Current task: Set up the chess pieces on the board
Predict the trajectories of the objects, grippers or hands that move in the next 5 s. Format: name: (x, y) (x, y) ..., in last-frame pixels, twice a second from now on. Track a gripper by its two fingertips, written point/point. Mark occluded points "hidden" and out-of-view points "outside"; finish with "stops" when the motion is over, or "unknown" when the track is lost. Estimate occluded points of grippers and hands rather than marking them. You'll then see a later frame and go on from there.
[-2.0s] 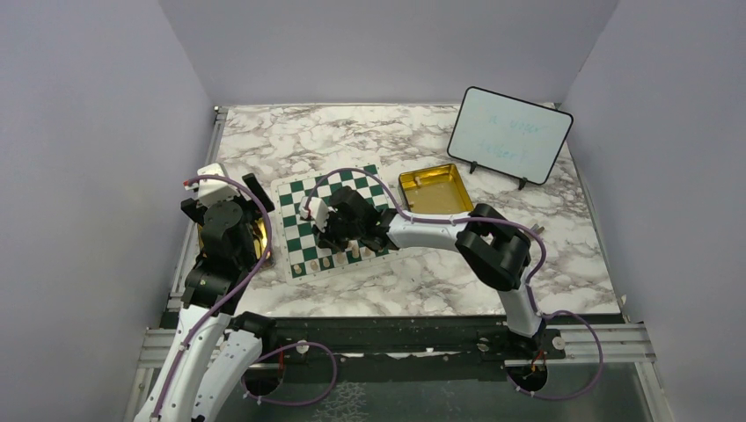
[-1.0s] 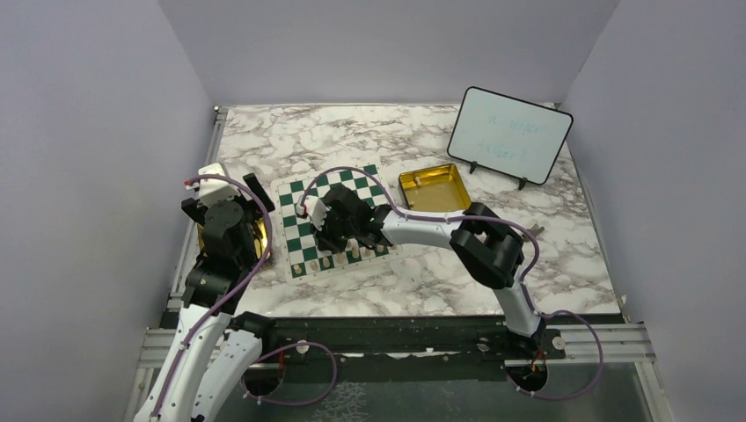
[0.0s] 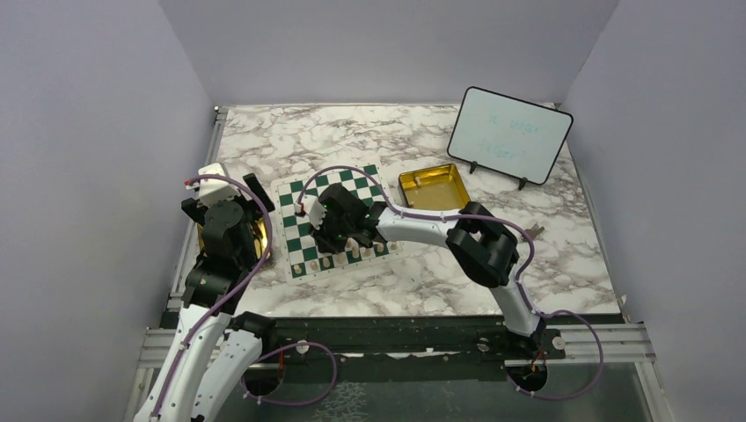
robot's left gripper: (215, 199)/(254, 183) (215, 199)/(254, 183) (215, 199)/(254, 183) (228, 197)/(267, 185) (237, 195)/(276, 186) stops
robot's right gripper: (320, 251)/(321, 248) (319, 252)/(322, 247) (315, 248)/(320, 239) (338, 207)/(345, 200) (413, 184)/(418, 183) (423, 186)/(428, 185) (416, 174)/(423, 173) (414, 173)/(422, 172) (413, 173)/(420, 171) (413, 173)/(417, 173) (415, 178)/(417, 177)

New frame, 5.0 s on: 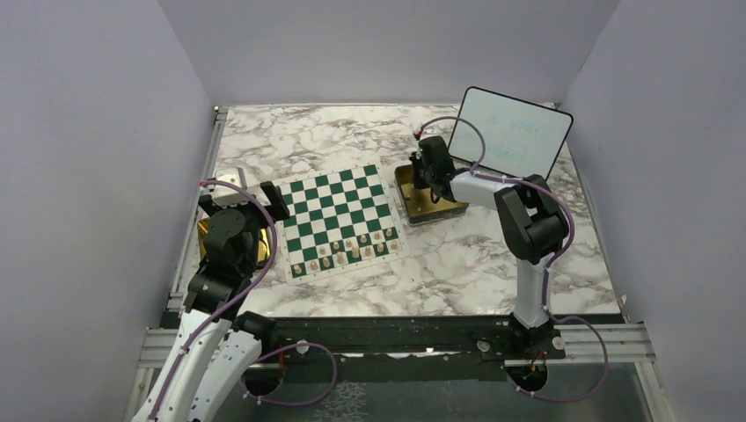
light wooden pawn: hidden (417, 183) hidden hidden hidden hidden hidden hidden (403, 161) stops
robot's left gripper: (238, 195)/(277, 187) (248, 193)/(285, 187) (256, 193)/(293, 188) (255, 193)/(292, 188) (255, 193)/(291, 188) (254, 193)/(291, 188) (257, 193)/(293, 189) (285, 183)/(315, 177) (344, 170)/(365, 165) (384, 158)/(398, 156) (393, 156)/(403, 156)
robot's right gripper: (415, 178)/(417, 177) (418, 164)/(419, 164) (418, 171)/(427, 170) (413, 175)/(424, 173) (414, 180)/(423, 178) (416, 179)/(420, 177) (419, 179)/(423, 178) (414, 153)/(418, 154) (404, 155)/(406, 158) stops

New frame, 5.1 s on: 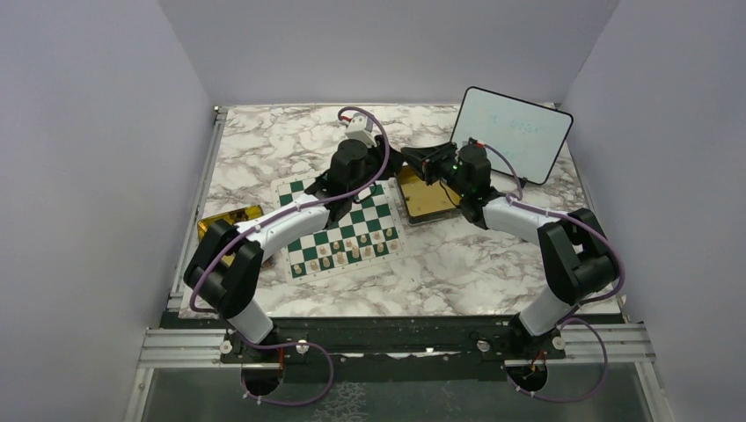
robot's left gripper: (394, 155)/(403, 154) (396, 157)/(405, 156) (400, 156)/(401, 156) (402, 161)/(403, 161) (385, 170)/(386, 170) (329, 200)/(329, 200) (316, 235)/(316, 235) (305, 248)/(305, 248) (309, 253)/(309, 253) stops
robot's right gripper: (403, 150)/(403, 154) (403, 151)/(403, 155) (403, 151)/(404, 155) (406, 157)/(406, 161) (412, 160)/(418, 172) (417, 185)/(436, 189) (417, 202)/(438, 204) stops

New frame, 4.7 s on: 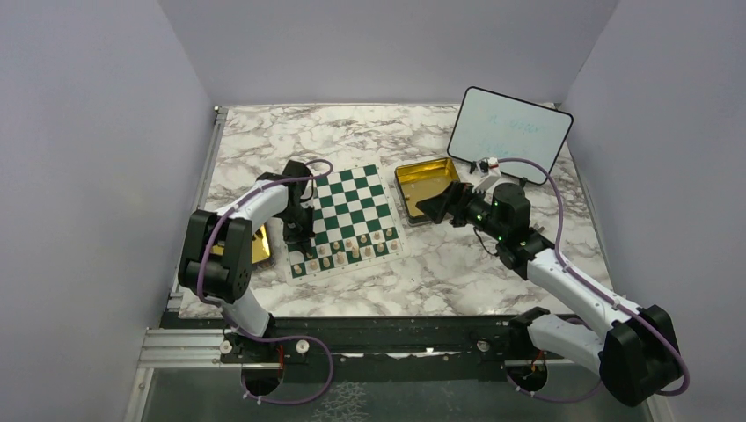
robot's left gripper: (310, 253)/(310, 253) (309, 253)/(312, 253) (308, 250)/(314, 250) (307, 233)/(317, 231) (303, 200)/(325, 199) (303, 205)/(331, 206) stops
robot's right gripper: (419, 203)/(440, 203) (419, 203)/(440, 204) (419, 203)/(440, 204) (423, 201)/(446, 206) (426, 192)/(446, 196) (422, 175)/(431, 184) (418, 179)/(423, 188) (414, 188)/(418, 196) (410, 191)/(413, 199) (407, 195)/(410, 199) (415, 191)/(415, 191)

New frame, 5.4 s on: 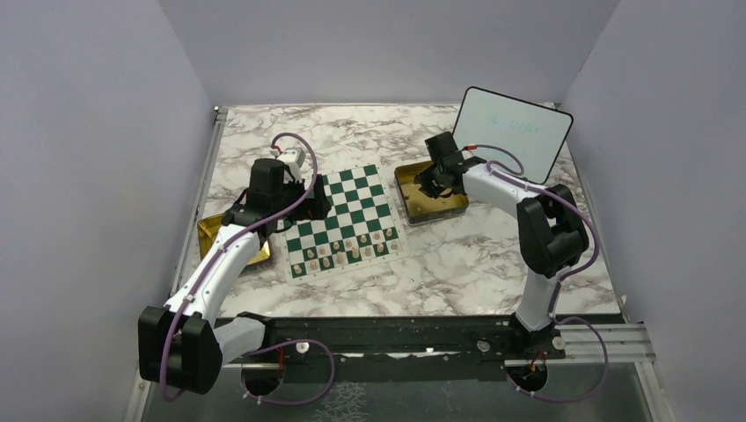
light wooden pawn: (408, 197) (408, 197) (408, 197) (408, 194) (407, 190) (408, 189) (414, 185) (409, 175) (388, 174) (348, 198) (334, 204)
robot's left gripper: (298, 205)/(330, 206) (298, 205)/(329, 206) (298, 205)/(329, 206) (298, 205)/(329, 206) (298, 205)/(329, 206) (298, 205)/(329, 206) (297, 205)/(328, 206) (297, 205)/(328, 206) (298, 207)/(327, 201) (279, 202)/(304, 185) (275, 211)/(301, 196)
robot's right gripper: (416, 182)/(421, 188) (411, 184)/(415, 192) (410, 192)/(414, 200) (406, 191)/(410, 199) (407, 193)/(410, 198) (408, 193)/(410, 195) (417, 182)/(419, 184) (423, 163)/(425, 164) (393, 162)/(395, 161) (344, 200)/(345, 198) (328, 201)/(329, 199)

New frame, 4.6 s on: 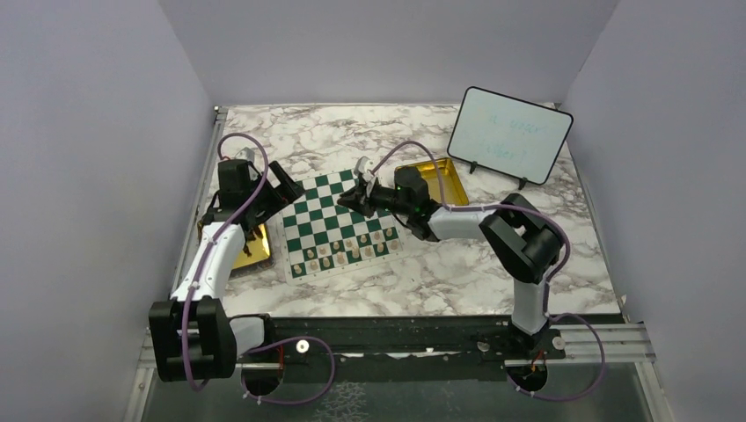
light wooden pawn: (339, 204) (332, 204) (336, 212) (337, 214) (339, 216) stops
robot's left gripper: (279, 206)/(303, 190) (275, 211)/(301, 196) (275, 211)/(301, 196) (275, 211)/(301, 196) (275, 211)/(301, 196) (275, 211)/(301, 196) (274, 210)/(301, 197) (288, 207)/(312, 199) (331, 201)/(348, 201) (335, 207)/(347, 207) (336, 212)/(346, 212)
robot's right gripper: (337, 201)/(338, 198) (330, 203)/(330, 200) (333, 209)/(334, 206) (334, 211)/(336, 207) (336, 214)/(338, 209) (339, 223)/(341, 217) (339, 222)/(342, 211) (346, 211)/(363, 183) (384, 200)/(414, 189) (403, 207)/(435, 198) (405, 206)/(438, 197)

